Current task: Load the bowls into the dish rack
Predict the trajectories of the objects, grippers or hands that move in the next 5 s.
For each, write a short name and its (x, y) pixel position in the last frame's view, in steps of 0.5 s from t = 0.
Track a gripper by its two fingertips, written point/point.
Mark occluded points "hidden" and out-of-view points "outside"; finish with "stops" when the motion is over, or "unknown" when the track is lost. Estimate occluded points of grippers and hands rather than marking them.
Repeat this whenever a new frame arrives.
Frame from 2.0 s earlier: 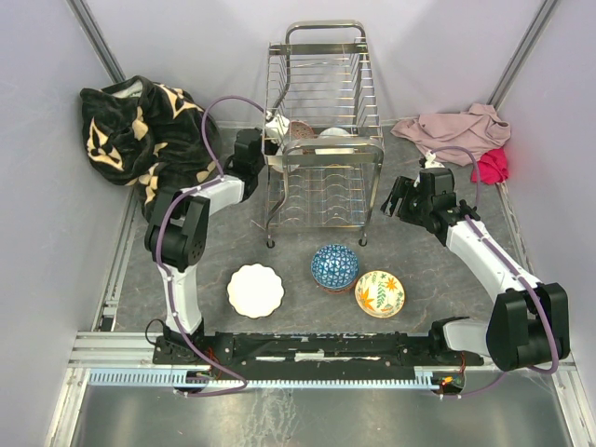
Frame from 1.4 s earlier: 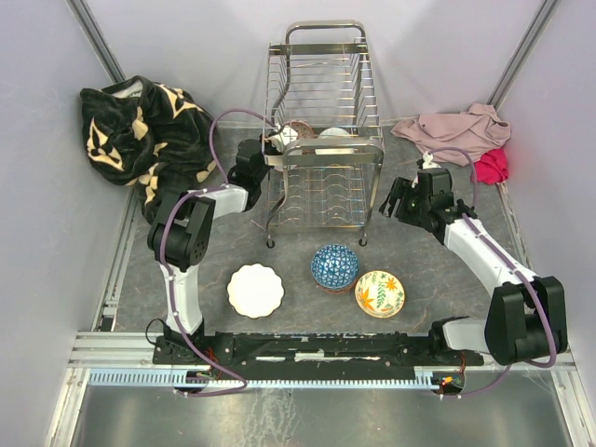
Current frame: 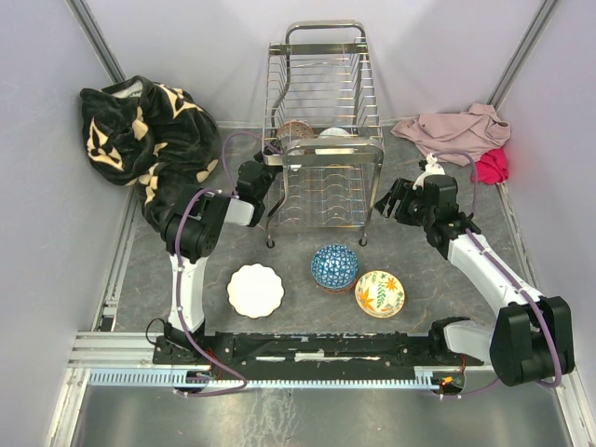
robot's left gripper: (279, 138)/(280, 139) (285, 141)/(287, 142) (279, 136)/(293, 148) (264, 129)/(288, 145) (244, 126)/(271, 135) (211, 124)/(239, 122) (201, 134)/(231, 125) (215, 202)/(240, 191) (226, 203)/(248, 192) (225, 202)/(247, 192) (217, 204)/(239, 193)
robot's right gripper: (377, 205)/(396, 210) (377, 205)/(396, 210) (377, 206)/(395, 210) (377, 206)/(395, 210) (376, 206)/(395, 211) (378, 211)/(399, 216) (386, 226)/(413, 236) (395, 224)/(423, 235) (387, 222)/(415, 230) (385, 222)/(411, 229) (367, 238)/(387, 239)

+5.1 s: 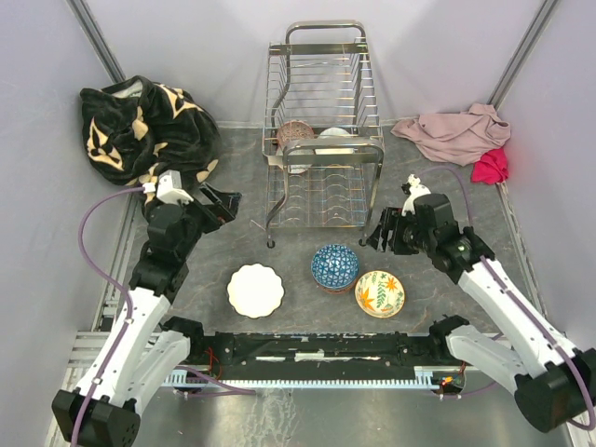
blue patterned bowl: (334, 266) (334, 266) (334, 266) (334, 266) (333, 266) (335, 266) (340, 261) (344, 253) (395, 227) (411, 192) (387, 165)
robot's right gripper: (367, 241)/(387, 242) (352, 268)/(372, 265) (350, 264)/(369, 259) (349, 260)/(359, 257) (351, 258)/(356, 257) (354, 257)/(354, 257) (359, 252)/(359, 252) (368, 245)/(368, 245) (420, 229)/(420, 229) (435, 200)/(435, 200) (404, 154)/(404, 154)

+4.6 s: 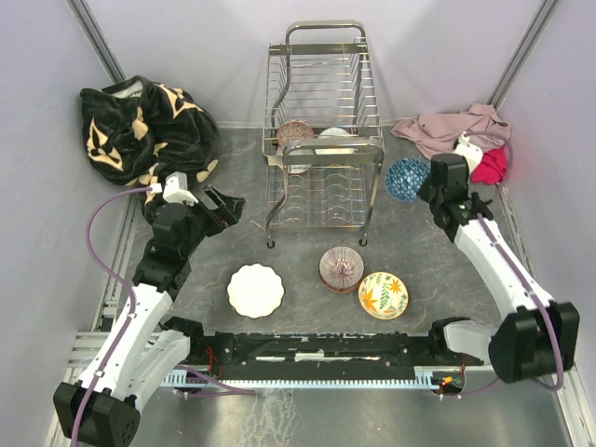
blue patterned bowl: (408, 180) (382, 161) (355, 143) (346, 153) (337, 159) (332, 162) (335, 159) (335, 160) (335, 161) stops
robot's left gripper: (219, 210)/(242, 200) (222, 207)/(245, 197) (225, 207)/(247, 196) (227, 206)/(249, 196) (228, 205)/(250, 195) (229, 204)/(251, 194) stops
robot's right gripper: (430, 186)/(430, 186) (400, 152)/(400, 152) (377, 139)/(377, 139) (363, 147)/(363, 147) (352, 151)/(352, 151) (348, 152)/(348, 152) (350, 149)/(350, 149) (349, 147)/(349, 147) (348, 147)/(348, 147) (343, 152)/(343, 152) (340, 157)/(342, 155)

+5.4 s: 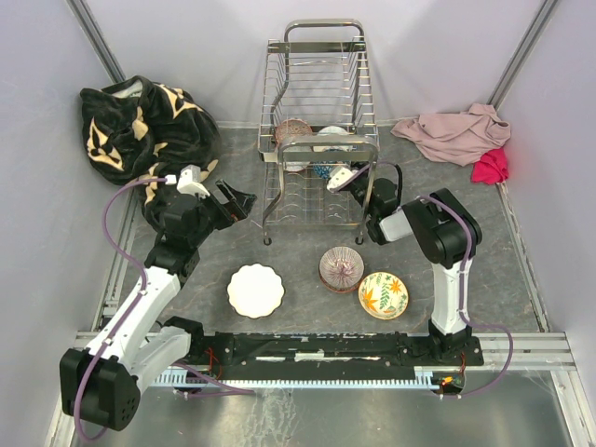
white scalloped bowl: (255, 291) (255, 291) (255, 291) (255, 291) (255, 291) (255, 291) (255, 291) (255, 291) (255, 288) (252, 272) (249, 253)
robot's left gripper: (232, 206)/(254, 196) (232, 206)/(254, 197) (227, 202)/(249, 193) (219, 210)/(242, 199) (212, 235)/(237, 222) (216, 256)/(242, 244) (215, 282)/(241, 269) (216, 294)/(243, 284) (228, 299)/(240, 296) (231, 297)/(231, 297) (224, 262)/(224, 262)
robot's right gripper: (335, 162)/(346, 150) (346, 157)/(364, 144) (383, 145)/(414, 144) (419, 171)/(451, 184) (407, 215)/(439, 225) (402, 224)/(434, 232) (393, 223)/(423, 230) (391, 222)/(420, 228) stops

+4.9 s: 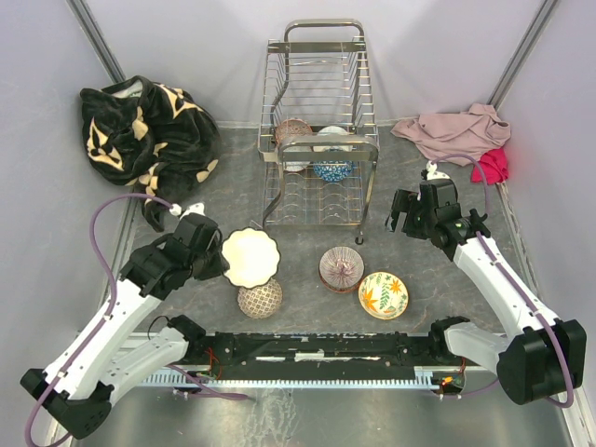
white scalloped bowl: (250, 258) (244, 216) (229, 186) (236, 163) (265, 161) (282, 162) (283, 163) (280, 165) (281, 167) (288, 162) (293, 162)
robot's left gripper: (225, 265)/(225, 265) (220, 225)/(220, 225) (198, 192)/(198, 192) (212, 170)/(212, 170) (249, 158)/(249, 158) (263, 156)/(263, 156) (259, 160)/(259, 160) (258, 159)/(258, 159) (259, 160)/(259, 160) (268, 151)/(268, 151) (275, 150)/(275, 150)

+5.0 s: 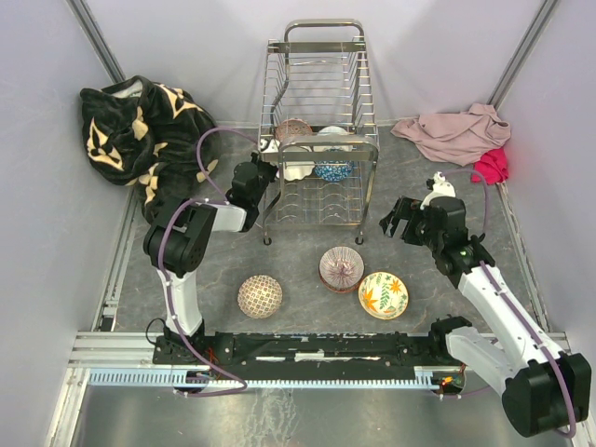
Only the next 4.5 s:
robot's left gripper: (275, 150)/(275, 150) (275, 154)/(275, 154) (274, 161)/(276, 161) (265, 153)/(278, 158) (240, 154)/(269, 156) (215, 163)/(244, 155) (218, 198)/(245, 189) (218, 204)/(244, 196) stops
robot's right gripper: (382, 222)/(409, 227) (382, 222)/(409, 228) (382, 222)/(409, 227) (382, 222)/(409, 228) (383, 226)/(409, 231) (376, 245)/(399, 249) (359, 268)/(377, 268) (354, 269)/(370, 267) (357, 267)/(367, 266) (361, 264)/(361, 264)

